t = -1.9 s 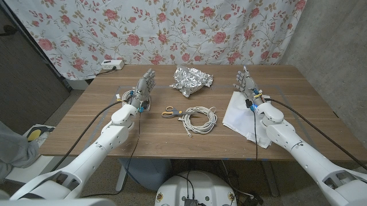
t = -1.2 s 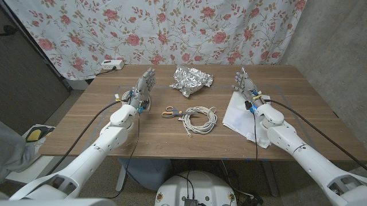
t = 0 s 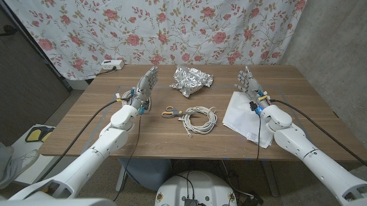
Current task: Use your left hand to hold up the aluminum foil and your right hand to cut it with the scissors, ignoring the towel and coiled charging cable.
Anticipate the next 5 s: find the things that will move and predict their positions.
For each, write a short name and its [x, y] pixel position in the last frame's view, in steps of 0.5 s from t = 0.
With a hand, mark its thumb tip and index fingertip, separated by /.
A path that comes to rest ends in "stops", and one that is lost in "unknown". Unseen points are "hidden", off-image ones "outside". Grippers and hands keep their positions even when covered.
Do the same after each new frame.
left robot hand: [154, 67]/[157, 68] [153, 66]/[157, 67] [153, 66]/[156, 65] [157, 68]/[157, 65] [161, 71]/[159, 64] [164, 75]/[160, 64] [166, 76]/[161, 63] [168, 78]/[162, 62] [170, 81]/[163, 62] [173, 83]/[164, 62] [175, 84]/[166, 64]

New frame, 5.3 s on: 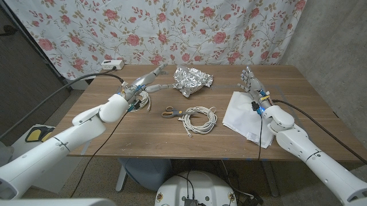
left robot hand: [176, 85]/[167, 64] [175, 87]/[168, 65] [174, 90]/[169, 66] [174, 92]/[171, 69] [173, 95]/[173, 72] [173, 96]/[175, 74] [174, 98]/[177, 75] [174, 99]/[179, 77] [175, 101]/[181, 80] [177, 104]/[183, 83] [178, 106]/[184, 86]

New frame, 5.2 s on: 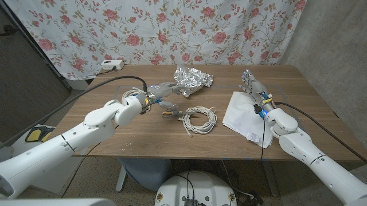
left robot hand: [178, 107]/[185, 87] [179, 109]/[186, 89] [180, 111]/[187, 90] [180, 112]/[187, 92] [180, 114]/[187, 93] [180, 115]/[187, 97] [179, 115]/[186, 99] [179, 116]/[186, 102] [179, 116]/[186, 103] [179, 117]/[186, 106] [180, 118]/[186, 108]

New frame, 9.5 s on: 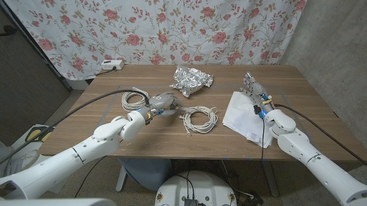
grey and orange scissors: [175, 109] [175, 108] [175, 106] [175, 103] [176, 100] [176, 97] [178, 93] [179, 91] [181, 88] [183, 86] [184, 84]
left robot hand: [175, 112]/[181, 106] [175, 110]/[181, 105] [176, 109]/[181, 103] [176, 106]/[181, 101] [176, 103]/[182, 97] [177, 100]/[182, 92] [177, 97]/[182, 88] [178, 95]/[182, 85] [181, 92]/[183, 83] [183, 90]/[185, 81] [185, 88]/[186, 79]

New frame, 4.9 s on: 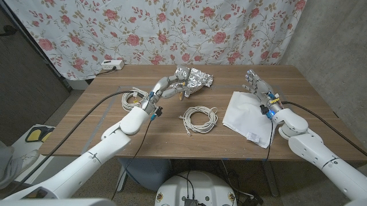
grey and orange scissors: [184, 85] [186, 83] [187, 81] [188, 79] [188, 78] [188, 78] [189, 77] [190, 77] [191, 77] stops
left robot hand: [185, 89]/[186, 79] [186, 86]/[187, 77] [188, 83]/[189, 75] [190, 80]/[189, 72] [190, 77]/[189, 70] [190, 76]/[190, 69] [191, 74]/[190, 68] [192, 74]/[191, 68] stops
right robot hand: [251, 70]/[248, 72] [249, 70]/[246, 72] [248, 70]/[245, 72] [247, 71]/[243, 73] [245, 71]/[241, 72] [243, 71]/[239, 72] [242, 72]/[237, 72] [240, 72]/[235, 72] [237, 74]/[232, 73] [234, 75]/[229, 74] [231, 76]/[225, 75]

